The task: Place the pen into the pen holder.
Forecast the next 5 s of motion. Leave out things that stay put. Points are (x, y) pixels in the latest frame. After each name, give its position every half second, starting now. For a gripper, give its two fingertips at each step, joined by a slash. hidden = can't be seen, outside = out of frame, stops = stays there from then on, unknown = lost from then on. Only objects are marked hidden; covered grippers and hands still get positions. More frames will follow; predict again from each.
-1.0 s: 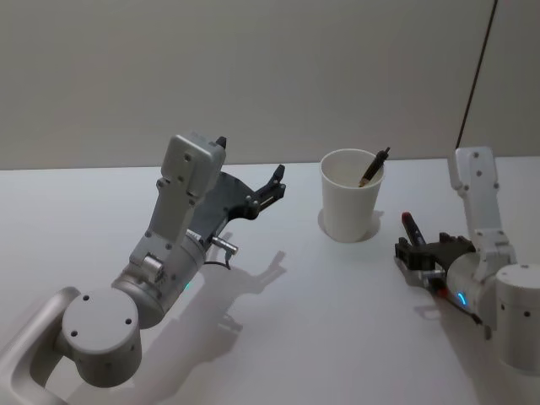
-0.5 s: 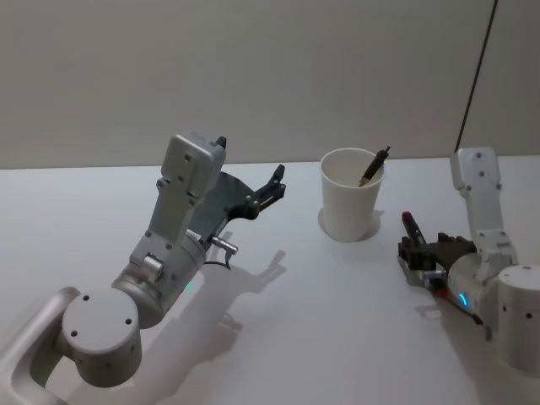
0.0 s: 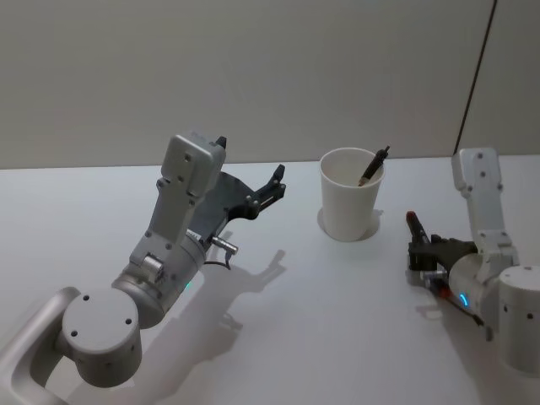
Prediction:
black marker with red ends: (428, 254) (429, 252) (429, 238) (432, 202) (439, 158) (430, 131) (409, 114) (388, 97) (372, 97) (359, 106) (351, 113)
robot's right gripper: (416, 239)/(430, 237) (418, 238)/(428, 237) (417, 223)/(427, 222) (421, 187)/(431, 186) (430, 143)/(441, 141) (431, 99)/(443, 95) (398, 85)/(410, 79) (374, 86)/(385, 80) (361, 85)/(371, 79) (346, 96)/(356, 90) (338, 105)/(348, 99)

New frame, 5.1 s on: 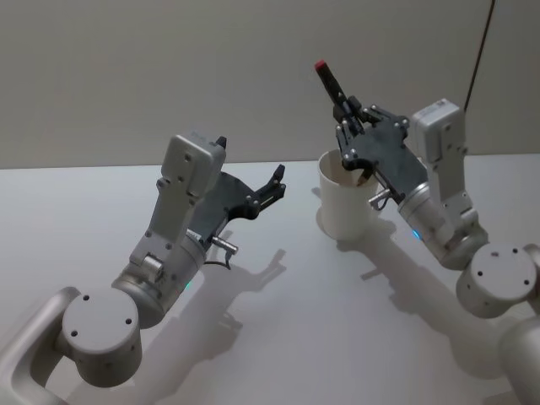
black marker with red ends: (350, 115) (346, 120) (340, 146) (335, 168) (335, 174) (335, 174) (335, 174) (334, 175) (333, 178) stops
robot's right gripper: (337, 106)/(347, 100) (334, 110)/(343, 104) (330, 113)/(339, 107) (322, 115)/(342, 103) (310, 123)/(353, 96) (328, 114)/(381, 88) (347, 116)/(402, 92) (385, 143)/(441, 123) (408, 173)/(465, 154) (415, 187)/(472, 169) (415, 187)/(472, 169)

